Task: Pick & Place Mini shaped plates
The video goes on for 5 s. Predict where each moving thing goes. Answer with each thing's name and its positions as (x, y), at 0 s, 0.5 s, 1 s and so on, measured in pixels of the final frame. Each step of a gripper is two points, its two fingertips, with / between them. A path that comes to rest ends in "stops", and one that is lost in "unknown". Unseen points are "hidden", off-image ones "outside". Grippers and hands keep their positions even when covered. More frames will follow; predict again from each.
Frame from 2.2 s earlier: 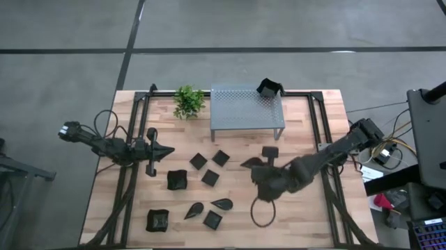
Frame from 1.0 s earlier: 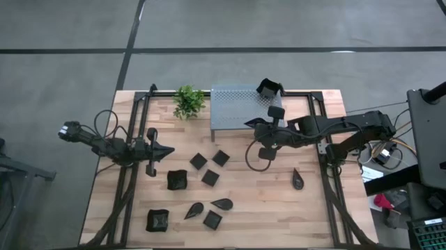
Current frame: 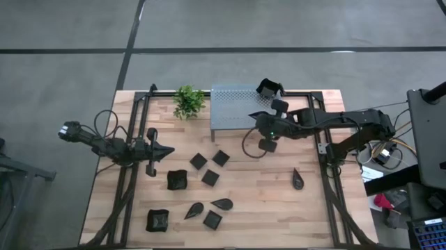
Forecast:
robot's right gripper: (261, 124)/(261, 124) (264, 121)/(264, 121) (265, 118)/(265, 118) (265, 119)/(265, 119) (265, 121)/(265, 121) (265, 121)/(265, 119) (263, 119)/(264, 113) (270, 126)/(273, 121) (288, 151)/(291, 147) (290, 169)/(293, 165) (291, 179)/(293, 177)

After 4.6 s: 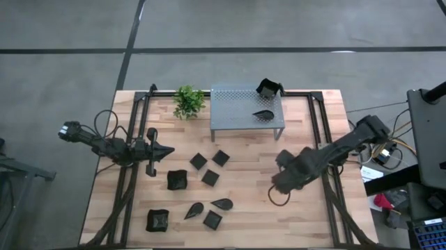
black teardrop plate: (298, 180) hidden hidden hidden hidden hidden hidden hidden (266, 131) (261, 121) (263, 114)
robot's right gripper: (290, 172)/(293, 169) (291, 180)/(293, 178) (293, 185)/(295, 183) (293, 184)/(296, 182) (290, 181)/(293, 179) (292, 181)/(294, 179) (292, 181)/(292, 181) (279, 170)/(279, 170) (268, 146)/(268, 146) (262, 126)/(262, 126) (262, 119)/(262, 119)

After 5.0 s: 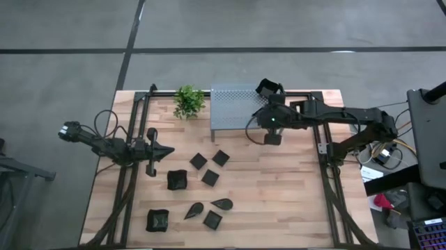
robot's right gripper: (262, 119)/(262, 119) (263, 116)/(263, 116) (264, 118)/(264, 118) (264, 118)/(264, 118) (265, 117)/(265, 117) (269, 114)/(270, 111) (281, 108)/(281, 108) (278, 111)/(278, 111) (277, 111)/(277, 111) stops

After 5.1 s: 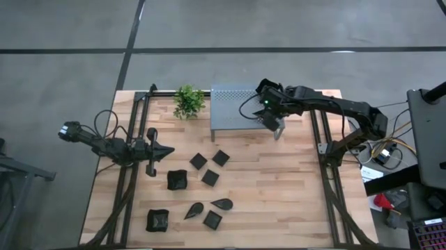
robot's right gripper: (276, 110)/(276, 110) (277, 112)/(277, 112) (263, 134)/(263, 134) (246, 160)/(246, 160) (237, 177)/(237, 177) (223, 201)/(223, 200) (222, 211)/(222, 207) stops

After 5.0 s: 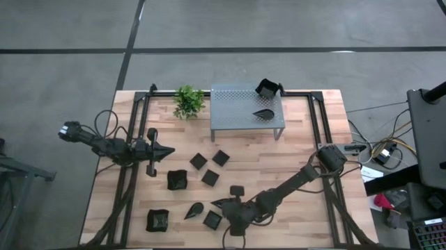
black teardrop plate: (222, 204) (222, 204) (222, 204) (223, 203) (229, 194) (243, 164) (256, 132) (263, 116) stops
robot's right gripper: (224, 212)/(224, 207) (223, 212)/(224, 208) (225, 211)/(225, 207) (226, 209)/(226, 208) (230, 204)/(230, 204) (245, 172)/(245, 172) (259, 135)/(259, 135) (269, 124)/(269, 124) (270, 121)/(270, 121) stops

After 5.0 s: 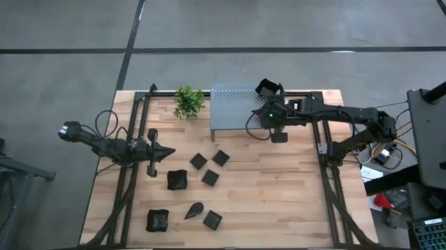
robot's right gripper: (268, 120)/(268, 120) (267, 121)/(267, 118) (266, 124)/(266, 119) (263, 120)/(263, 116) (271, 114)/(271, 114) (269, 116)/(269, 116) (268, 118)/(268, 118) (266, 113)/(266, 113) (255, 131)/(255, 131) (245, 154)/(245, 154) (239, 171)/(239, 171)

